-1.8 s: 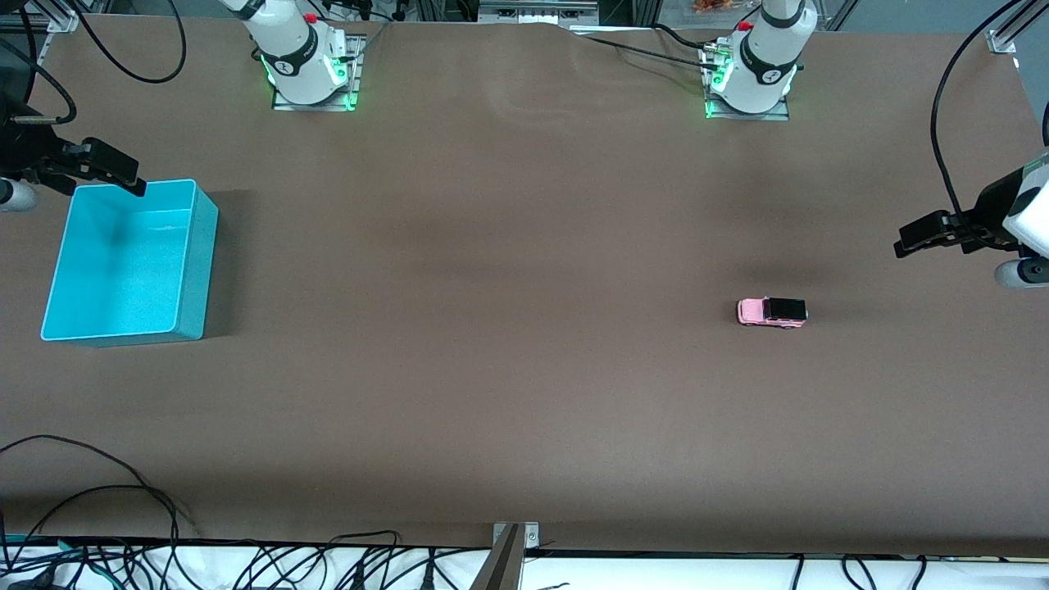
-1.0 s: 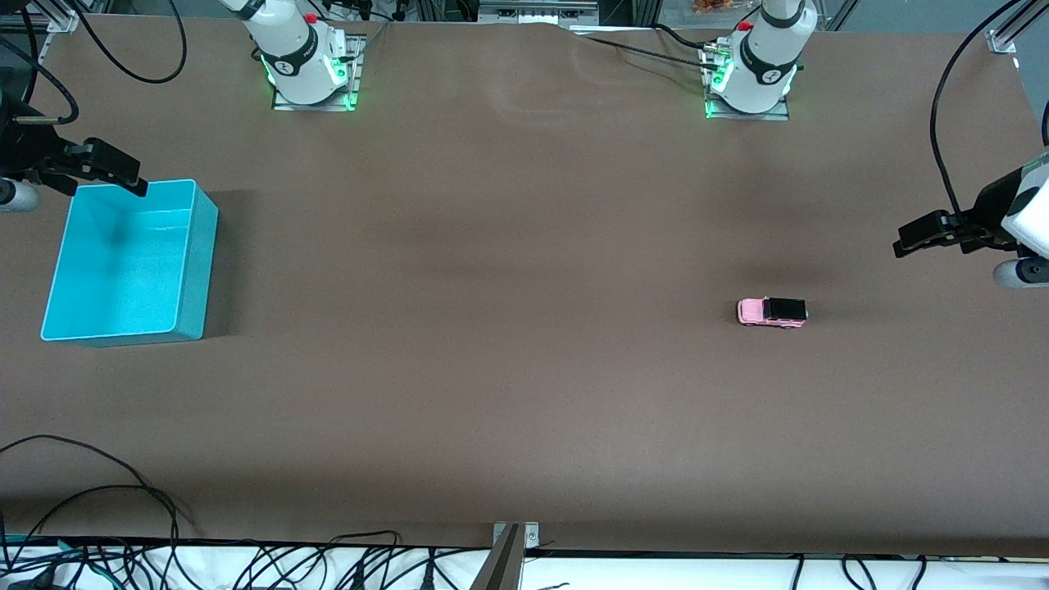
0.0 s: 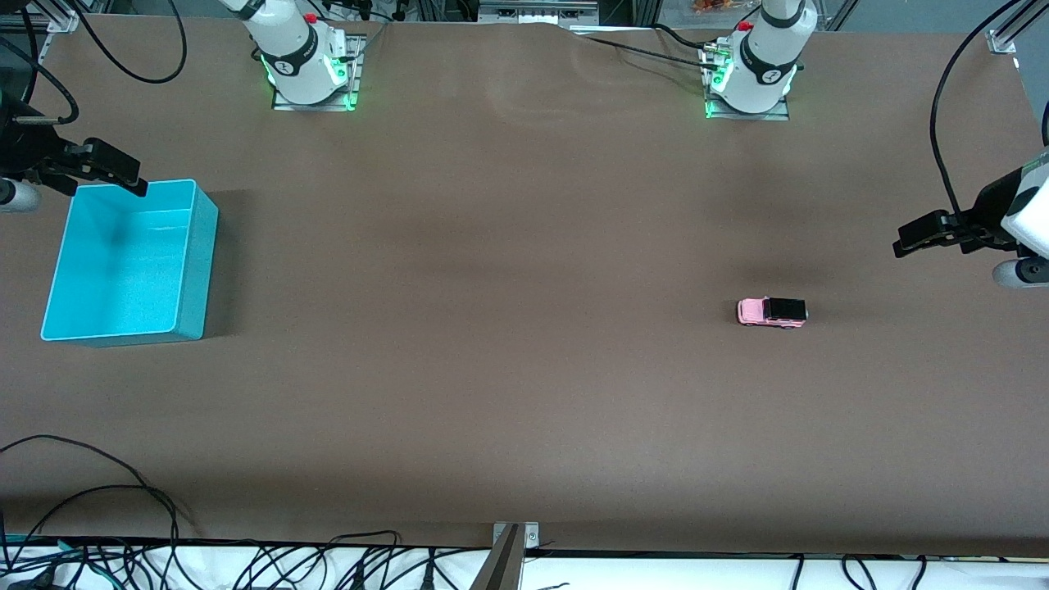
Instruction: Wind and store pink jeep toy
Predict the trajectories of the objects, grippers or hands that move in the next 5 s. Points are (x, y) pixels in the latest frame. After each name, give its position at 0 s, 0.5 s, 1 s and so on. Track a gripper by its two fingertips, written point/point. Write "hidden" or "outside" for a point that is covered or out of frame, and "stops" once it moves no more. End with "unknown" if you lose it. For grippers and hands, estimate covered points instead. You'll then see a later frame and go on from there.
robot's left gripper: (898, 250)/(960, 247) (898, 250)/(960, 247) (898, 250)/(960, 247) (895, 250)/(957, 248) (890, 258)/(949, 251) (871, 279)/(915, 246) (844, 304)/(862, 255) (818, 318)/(816, 271) (795, 326)/(788, 282) (781, 326)/(779, 283) (778, 329)/(776, 291)

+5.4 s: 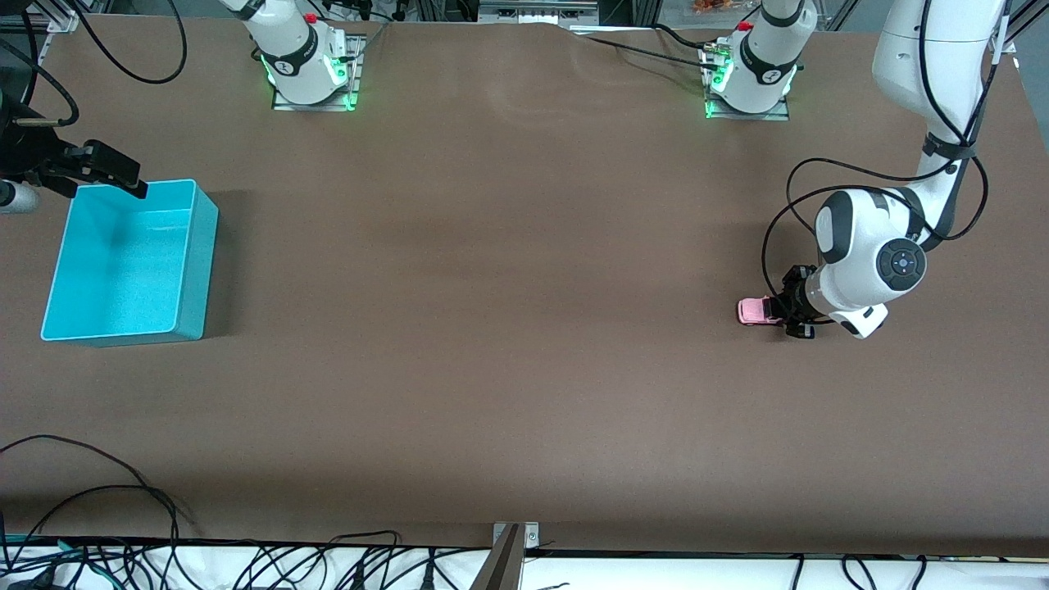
pink toy jeep: (772, 311) (761, 317) (724, 314) (711, 314) (714, 315) (734, 316) (765, 318) (805, 318) (806, 318) (763, 320) (687, 321)
robot's left gripper: (778, 323)/(777, 301) (770, 332)/(768, 309) (729, 326)/(727, 303) (716, 326)/(714, 303) (717, 326)/(715, 303) (737, 327)/(735, 305) (773, 330)/(770, 307) (813, 331)/(810, 308) (839, 345)/(833, 303) (907, 338)/(902, 287) (931, 312)/(959, 271)

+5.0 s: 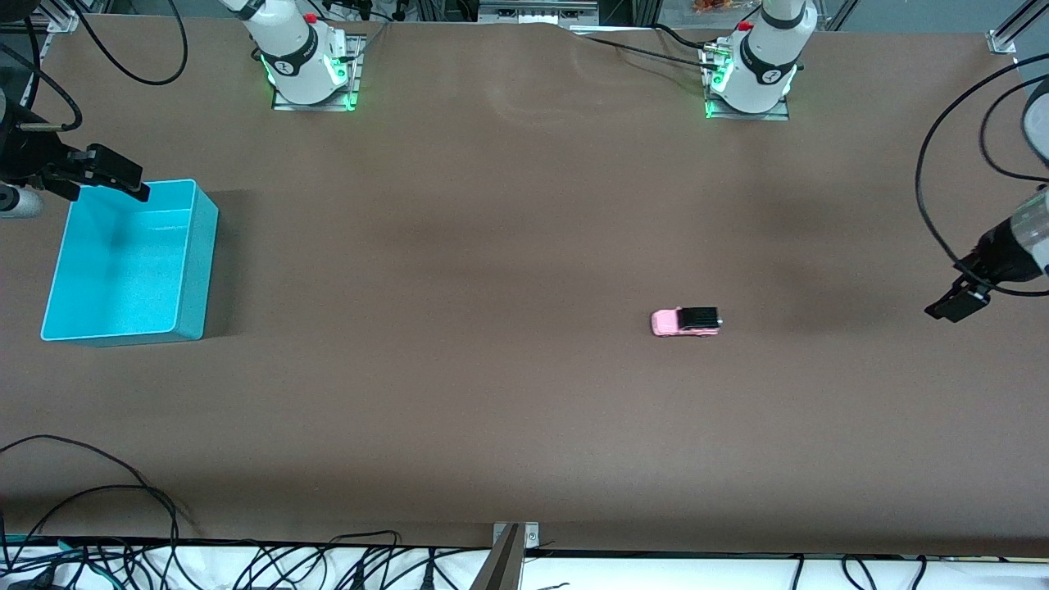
pink toy jeep: (687, 321) (579, 323) (448, 325) (324, 325) (246, 325) (231, 325) stops
robot's left gripper: (931, 312)/(959, 271) (961, 291)/(1023, 279) (920, 281)/(984, 279) (909, 271)/(974, 271) stops
robot's right gripper: (80, 195)/(143, 195) (80, 195)/(143, 195) (80, 195)/(143, 195) (79, 195)/(143, 195) (78, 195)/(142, 195) (78, 195)/(142, 195) (78, 201)/(142, 201) (91, 206)/(155, 205) (95, 210)/(158, 210) (100, 210)/(162, 211) (119, 223)/(178, 224)

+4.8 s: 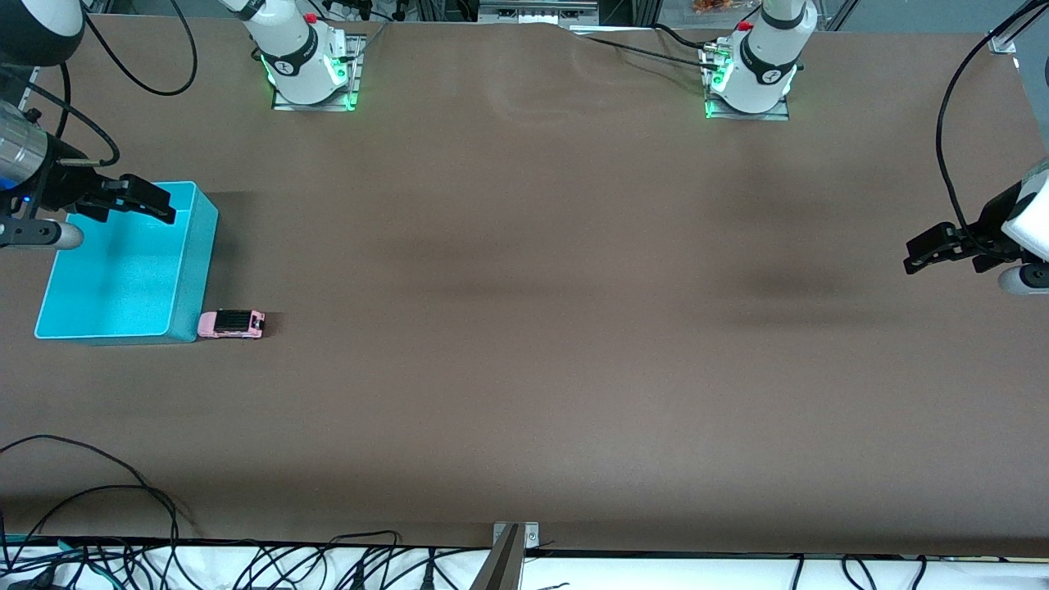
robot's left gripper: (909, 267)/(973, 266) (892, 263)/(957, 265) (888, 263)/(953, 266) (889, 263)/(954, 266) (886, 263)/(952, 266) stops
robot's right gripper: (109, 216)/(169, 217) (145, 254)/(200, 255) (194, 267)/(243, 269) (205, 267)/(248, 278) (233, 269)/(259, 298) (233, 277)/(247, 312) (233, 291)/(241, 327) (225, 304)/(232, 342) (234, 305)/(241, 341) (231, 320)/(235, 343) (230, 323)/(233, 342)

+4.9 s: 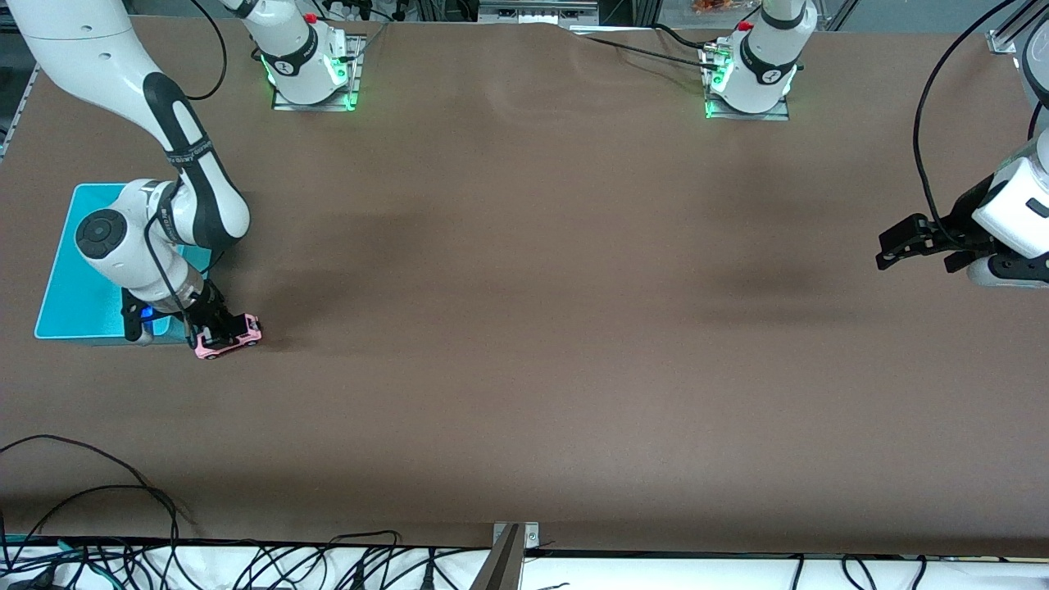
pink toy jeep: (228, 336) (234, 336) (223, 311) (147, 277) (127, 259) stops
robot's right gripper: (230, 323)/(233, 342) (237, 323)/(241, 342) (219, 295)/(232, 313) (119, 258)/(142, 268) (120, 249)/(144, 256) (122, 248)/(145, 255) (118, 244)/(142, 252) (101, 244)/(145, 258) (87, 245)/(133, 259) (90, 242)/(137, 255) (93, 258)/(148, 266)

